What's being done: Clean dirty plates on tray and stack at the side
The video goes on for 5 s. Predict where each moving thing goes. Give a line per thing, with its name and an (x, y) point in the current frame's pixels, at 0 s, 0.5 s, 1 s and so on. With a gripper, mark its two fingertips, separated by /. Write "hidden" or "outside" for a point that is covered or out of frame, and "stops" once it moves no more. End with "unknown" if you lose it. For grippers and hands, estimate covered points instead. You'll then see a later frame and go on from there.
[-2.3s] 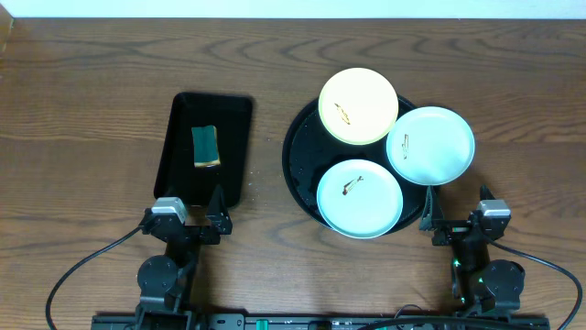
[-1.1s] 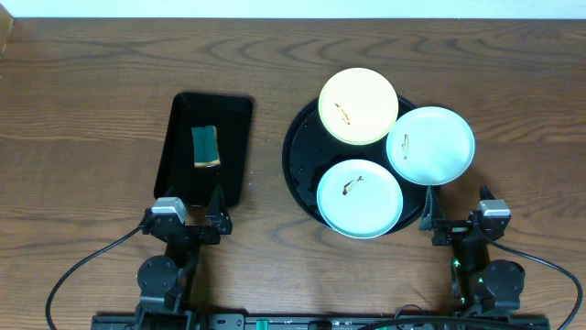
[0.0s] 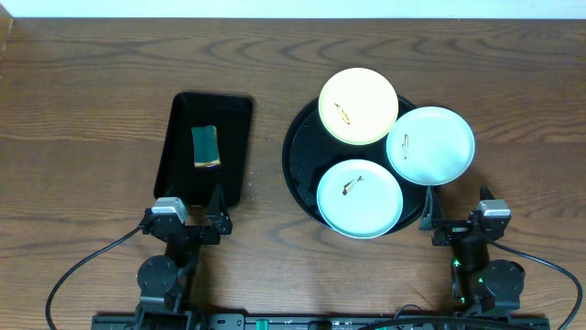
robot's left gripper: (176, 189)/(219, 187) (176, 189)/(219, 187) (176, 189)/(219, 187) (176, 189)/(219, 187) (176, 189)/(219, 187) (176, 189)/(219, 187) (176, 189)/(219, 187) (176, 189)/(219, 187) (158, 195)/(205, 182) (176, 185)/(202, 178) (177, 163)/(211, 154)

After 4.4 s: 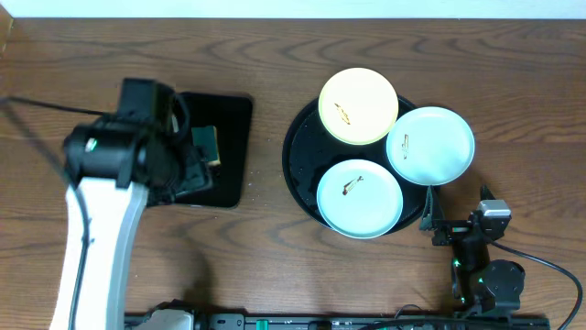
robot's left gripper: (168, 188)/(203, 178) (180, 165)/(212, 156) (175, 158)/(210, 150) (182, 164)/(221, 154) (182, 164)/(221, 152) (183, 162)/(222, 150) (184, 169)/(222, 157) stops
robot's right gripper: (431, 187)/(480, 187) (431, 187)/(480, 187) (431, 187)/(480, 187) (431, 187)/(480, 187) (431, 187)/(480, 187) (431, 187)/(480, 187) (424, 194)/(470, 190) (418, 180)/(465, 191) (416, 200)/(417, 201) (395, 222)/(402, 225) (389, 218)/(399, 223)

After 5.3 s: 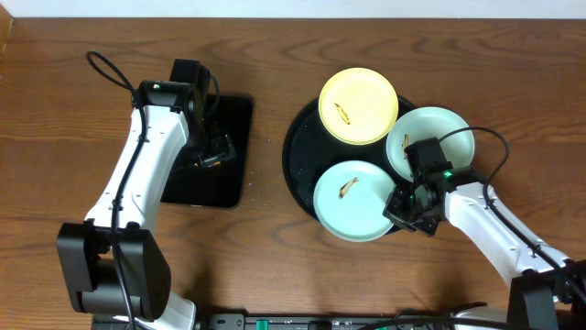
green and yellow sponge: (206, 146) (206, 146) (206, 146) (206, 146) (206, 146) (206, 146) hidden hidden (208, 164) (209, 165) hidden
light blue plate: (356, 201) (355, 196) (357, 188) stops
robot's left gripper: (185, 170)/(223, 158) (185, 170)/(223, 158) (185, 169)/(223, 157) (185, 169)/(223, 157) (183, 165)/(222, 153) (181, 157)/(217, 146) (187, 158)/(221, 149) (197, 176)/(217, 172) (196, 168)/(231, 161) (205, 187)/(233, 182) (219, 192)/(246, 184)
robot's right gripper: (394, 219)/(394, 219) (396, 186)/(396, 186) (399, 187)/(399, 187) (391, 194)/(404, 194) (396, 201)/(397, 201) (396, 197)/(396, 197) stops

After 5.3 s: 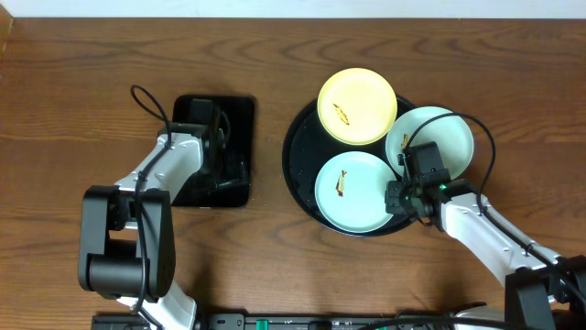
green and yellow sponge: hidden hidden (214, 167) (215, 166) (214, 166) (214, 166) (216, 163) (201, 115) (207, 126) (259, 130) (314, 143)
robot's left gripper: (211, 187)/(243, 179) (201, 172)/(232, 165) (199, 163)/(231, 162) (203, 160)/(228, 158) (203, 167)/(227, 165) (203, 171)/(227, 169) (215, 165)/(218, 164) (199, 134)/(202, 133) (200, 130)/(202, 129) (240, 129)/(243, 129) (317, 149)/(319, 150)

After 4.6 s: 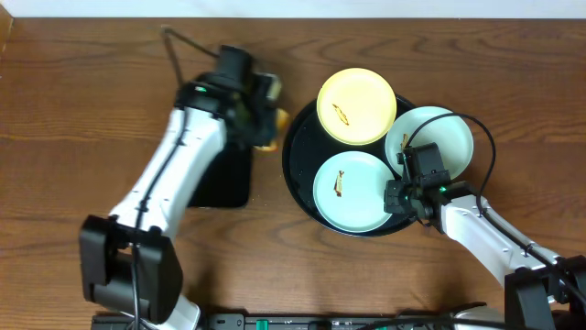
green and yellow sponge: (272, 130) (324, 146) (330, 156) (336, 166) (338, 172) (337, 175) (340, 180) (346, 187) (347, 190) (327, 143) (286, 125)
robot's left gripper: (267, 131)/(269, 132) (321, 145)/(322, 146) (338, 166)/(340, 167) (333, 170)/(335, 171) (334, 172)/(335, 174) (333, 176)/(334, 177) (340, 183)/(342, 185) (342, 188)/(343, 189) (350, 204)/(351, 205) (358, 133)/(359, 134) (270, 129)/(272, 129)

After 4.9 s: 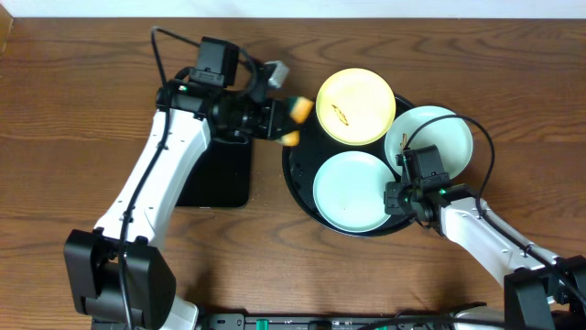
green and yellow sponge: (294, 121) (254, 140) (222, 155) (222, 154) (222, 154) (222, 154) (222, 154) (222, 155) (222, 157) (213, 140) (211, 139)
robot's left gripper: (290, 125)/(292, 125) (228, 141)/(230, 141) (204, 157)/(237, 156) (213, 135)/(215, 135) (219, 157)/(221, 157) (208, 124)/(211, 123) (224, 145)/(227, 144) (198, 134)/(228, 130) (214, 155)/(235, 153) (204, 125)/(207, 124) (205, 134)/(207, 133)

